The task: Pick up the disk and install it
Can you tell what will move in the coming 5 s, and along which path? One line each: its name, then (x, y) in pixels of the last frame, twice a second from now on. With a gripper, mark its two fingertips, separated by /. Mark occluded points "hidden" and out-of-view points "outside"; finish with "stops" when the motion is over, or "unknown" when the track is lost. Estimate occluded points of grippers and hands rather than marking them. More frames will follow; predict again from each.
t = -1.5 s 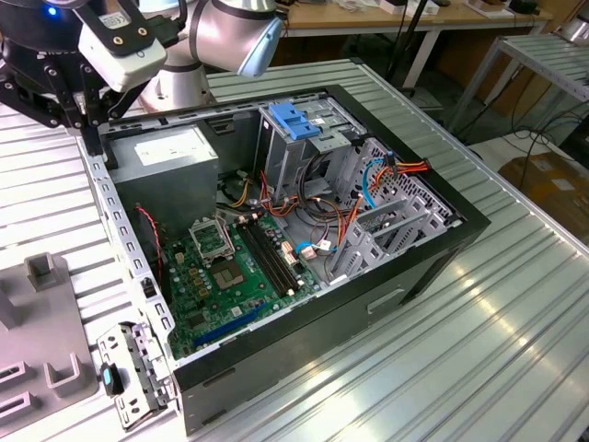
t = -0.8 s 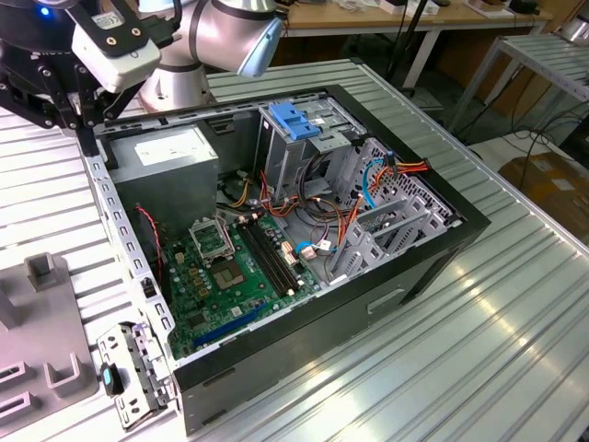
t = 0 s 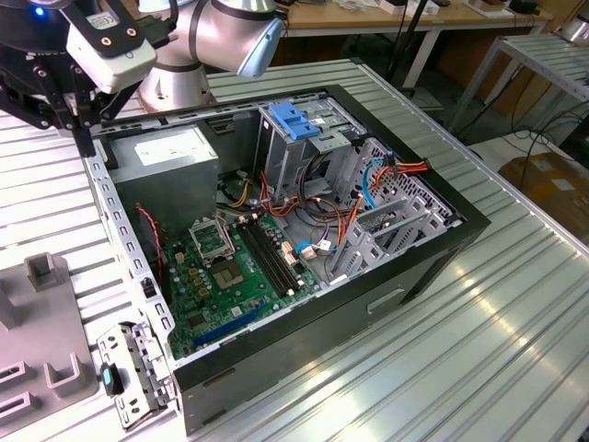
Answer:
gripper: (95, 155)/(94, 155) (93, 155)/(92, 156) (91, 156)/(91, 156) (89, 156)/(88, 156) (86, 157)/(86, 157) (84, 157)/(84, 157) (68, 161)/(67, 161) (65, 162)/(65, 162) (62, 162)/(61, 162) (59, 163)/(59, 163) (56, 163)/(55, 164)

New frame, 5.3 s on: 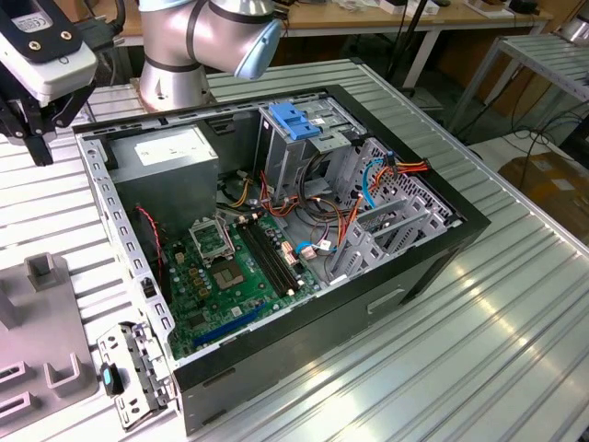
gripper: (53, 164)/(52, 164) (48, 165)/(47, 165) (43, 166)/(43, 166) (40, 167)/(39, 167) (37, 168)/(36, 168) (33, 169)/(32, 169) (30, 169)/(29, 169) (25, 170)/(25, 170) (22, 171)/(21, 171) (18, 172)/(18, 172) (15, 172)/(14, 173)

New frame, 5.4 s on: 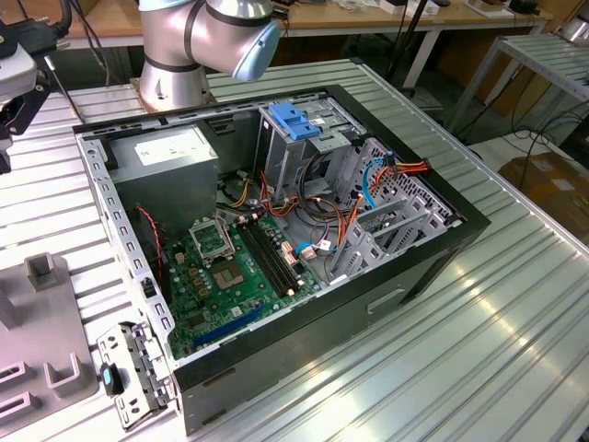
gripper: (12, 173)/(11, 173) (9, 174)/(8, 174) (5, 175)/(4, 175) (1, 175)/(1, 176) outside outside outside outside outside outside outside

